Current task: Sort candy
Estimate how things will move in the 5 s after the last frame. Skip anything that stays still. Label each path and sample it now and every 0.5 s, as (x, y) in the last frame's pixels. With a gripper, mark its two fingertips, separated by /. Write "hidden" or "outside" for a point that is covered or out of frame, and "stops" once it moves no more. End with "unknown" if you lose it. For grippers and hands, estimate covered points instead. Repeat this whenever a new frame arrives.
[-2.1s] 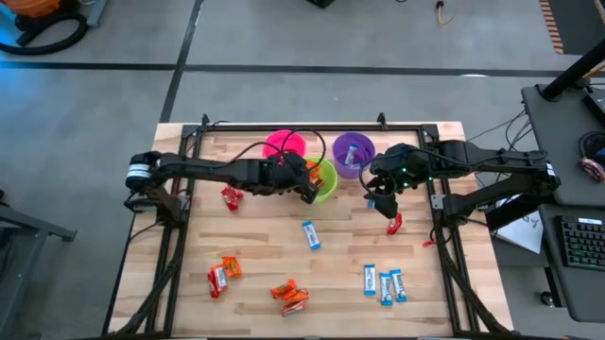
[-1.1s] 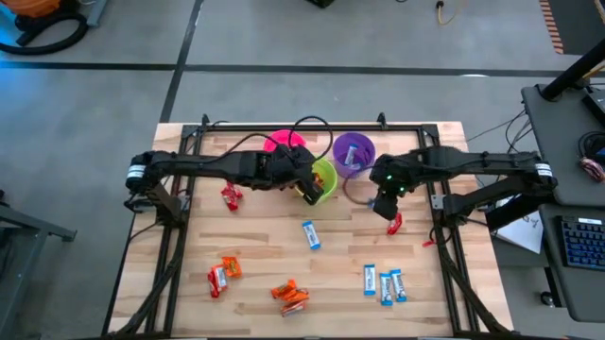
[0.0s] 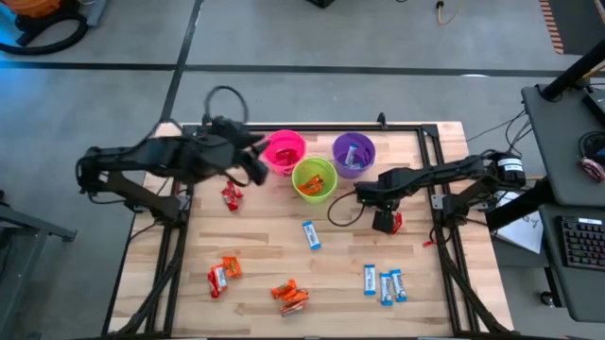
blue candy bar: hidden hidden hidden (370, 208) (365, 223) stops
robot's left gripper: (264, 136)/(268, 140) (229, 121)/(233, 125) (225, 117)/(229, 121) (228, 119)/(232, 123) (239, 124)/(244, 129) (247, 131)/(252, 136) stops
robot's right gripper: (381, 216)/(384, 204) (386, 215)/(389, 203) (385, 215)/(385, 213) (379, 216)/(379, 216) (355, 193)/(355, 193) (366, 208)/(367, 207) (361, 224)/(365, 213) (358, 226)/(363, 213) (357, 226)/(362, 215) (356, 225)/(358, 220) (356, 224)/(356, 223)

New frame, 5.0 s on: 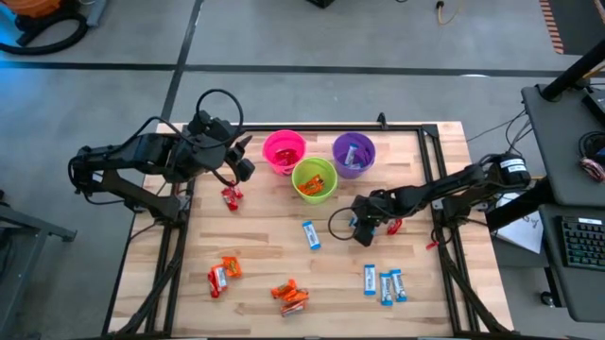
blue candy bar: (362, 227) (355, 212) (341, 185) hidden (346, 154) stops
robot's left gripper: (246, 131)/(250, 135) (246, 131)/(250, 135) (247, 131)/(251, 135) (246, 131)/(251, 135) (246, 131)/(251, 135) (246, 140)/(251, 143) (245, 176)/(250, 178) (246, 192)/(250, 194) (237, 205)/(241, 205) (232, 203)/(236, 203) (224, 203)/(234, 203)
robot's right gripper: (356, 224)/(356, 223) (346, 208)/(347, 208) (328, 158)/(329, 157) (349, 147)/(349, 147) (347, 149)/(349, 146) (350, 146)/(354, 142) (352, 145)/(356, 141) (355, 148)/(359, 144) stops

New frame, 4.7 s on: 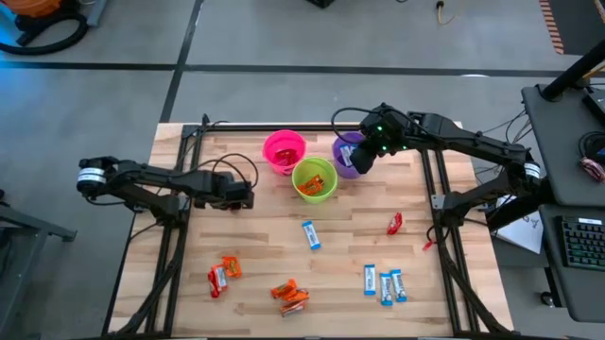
red candy bar: hidden hidden hidden hidden hidden (285, 130) (286, 133) (286, 146) (285, 155) stops
robot's left gripper: (229, 203)/(235, 203) (226, 204)/(236, 205) (232, 204)/(233, 204) (239, 194)/(240, 195) (272, 143)/(273, 143) (280, 132)/(281, 133) (283, 140)/(284, 141) (284, 146)/(287, 148) (281, 146)/(286, 150) (272, 161)/(279, 165) (261, 197)/(270, 203)

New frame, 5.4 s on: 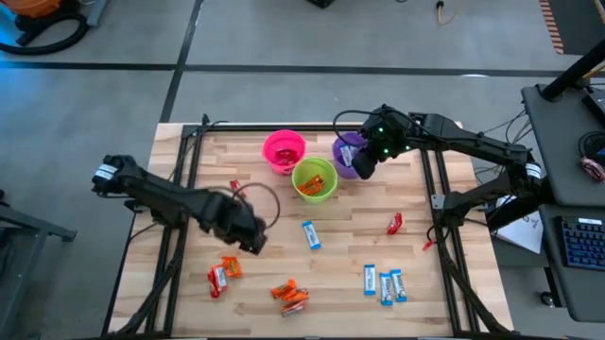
orange candy packet: (232, 266) (232, 266) (234, 267) (239, 266) (261, 254) (302, 192) (315, 180) stops
robot's left gripper: (236, 240)/(246, 245) (224, 253)/(233, 255) (226, 259)/(235, 261) (232, 261)/(233, 261) (256, 243)/(256, 243) (303, 174)/(303, 174) (312, 173)/(312, 173) (318, 169)/(319, 170) (314, 166)/(315, 174) (307, 157)/(309, 165) (306, 197)/(306, 206)
robot's right gripper: (353, 160)/(356, 156) (353, 161)/(356, 157) (353, 161)/(356, 157) (353, 161)/(356, 157) (353, 161)/(356, 157) (353, 163)/(357, 159) (360, 160)/(363, 157) (360, 163)/(363, 159) (361, 163)/(364, 160) (362, 183)/(364, 180) (358, 230)/(362, 227)

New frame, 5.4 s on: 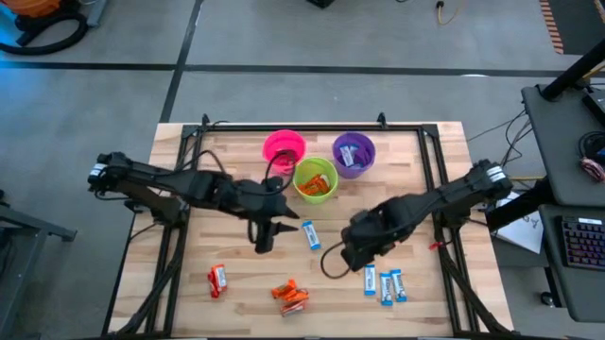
blue candy bar: (370, 280) (370, 280) (370, 280) (365, 282) (361, 282) (354, 276) (353, 275) (353, 275) (353, 275) (350, 272) (342, 258)
robot's left gripper: (298, 219)/(296, 228) (284, 220)/(283, 229) (283, 221)/(282, 230) (283, 222)/(283, 231) (285, 222)/(285, 231) (287, 215)/(288, 223) (288, 210)/(289, 219) stops
robot's right gripper: (365, 259)/(373, 254) (366, 275)/(378, 267) (365, 281)/(377, 274) (363, 283)/(369, 279) (360, 280)/(361, 279) (345, 244)/(346, 243) (354, 254)/(354, 251) (351, 270)/(348, 262) (348, 269)/(344, 260) (346, 266)/(346, 266) (340, 243)/(340, 243)

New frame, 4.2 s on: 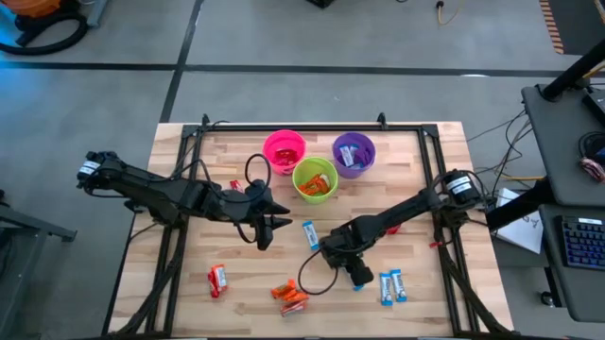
blue candy bar: (353, 276) (348, 270) (338, 250) (329, 230) (327, 226) (338, 231) (346, 239) (341, 246) stops
robot's left gripper: (289, 212)/(291, 220) (289, 211)/(291, 219) (291, 208)/(293, 215) (291, 204)/(294, 211) (291, 204)/(293, 211) (290, 202)/(293, 209) (290, 199)/(293, 207) stops
robot's right gripper: (347, 269)/(344, 262) (345, 261)/(345, 261) (340, 229)/(340, 229) (337, 216)/(337, 216) (327, 224)/(327, 224) (339, 231)/(339, 231) (352, 221)/(352, 221) (355, 236)/(355, 236) (356, 242)/(356, 242) (348, 249)/(343, 239) (344, 251)/(340, 241)

